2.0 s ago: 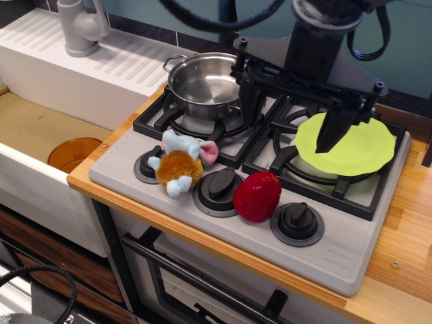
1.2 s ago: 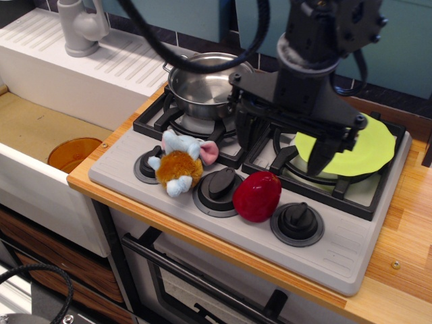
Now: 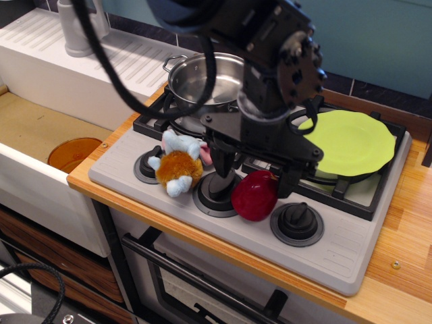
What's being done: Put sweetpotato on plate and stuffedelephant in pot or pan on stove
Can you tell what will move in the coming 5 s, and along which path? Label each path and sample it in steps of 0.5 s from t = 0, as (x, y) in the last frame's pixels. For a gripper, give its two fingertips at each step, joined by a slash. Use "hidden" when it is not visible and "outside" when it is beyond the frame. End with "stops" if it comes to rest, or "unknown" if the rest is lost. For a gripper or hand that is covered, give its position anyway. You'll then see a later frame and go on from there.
dark red toy sweet potato: (255, 195) (256, 195) (257, 197) (256, 199) (253, 208) (263, 167) (299, 122) (340, 105) (349, 116) (343, 140) (337, 144)
black robot gripper: (223, 176)/(283, 198) (231, 183)/(290, 205) (233, 191)/(289, 214) (229, 199)/(282, 217) (226, 207)/(279, 225) (235, 166)/(292, 184) (270, 122)/(327, 140) (312, 106)/(365, 123) (322, 117)/(373, 131) (323, 126)/(381, 143) (315, 128)/(375, 148)

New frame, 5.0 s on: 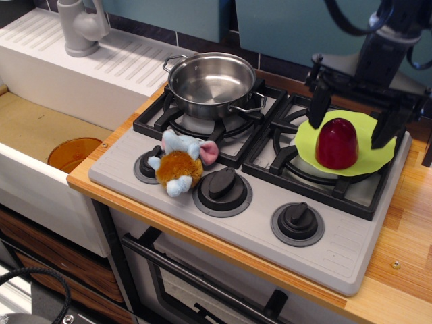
blue and brown stuffed elephant: (182, 163) (182, 163) (182, 163) (182, 163) (182, 163) (182, 163) (182, 163) (182, 163) (182, 164) (183, 165) (183, 152)
black robot gripper: (315, 128)/(375, 148) (311, 100)/(376, 120) (308, 82)/(373, 108) (235, 37)/(296, 59) (200, 44)/(259, 65) (161, 76)/(218, 93) (154, 114)/(211, 129) (152, 139)/(209, 153) (163, 150)/(203, 159) (171, 151)/(197, 157) (171, 137)/(198, 143)

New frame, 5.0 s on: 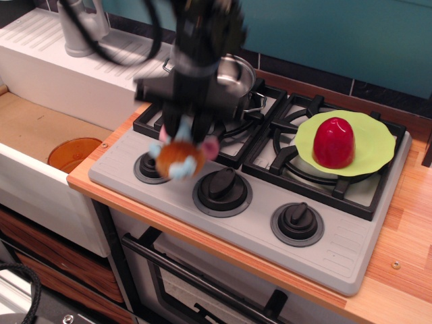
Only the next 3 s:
blue and brown stuffed elephant: (183, 152) (193, 84) (209, 49) (220, 50) (231, 54) (209, 78) (202, 78)
black robot gripper: (171, 137)/(198, 143) (181, 68)/(211, 75) (198, 34)/(226, 41) (209, 37)/(235, 43) (217, 40)/(248, 47) (210, 28)/(266, 42) (215, 32)/(273, 47)

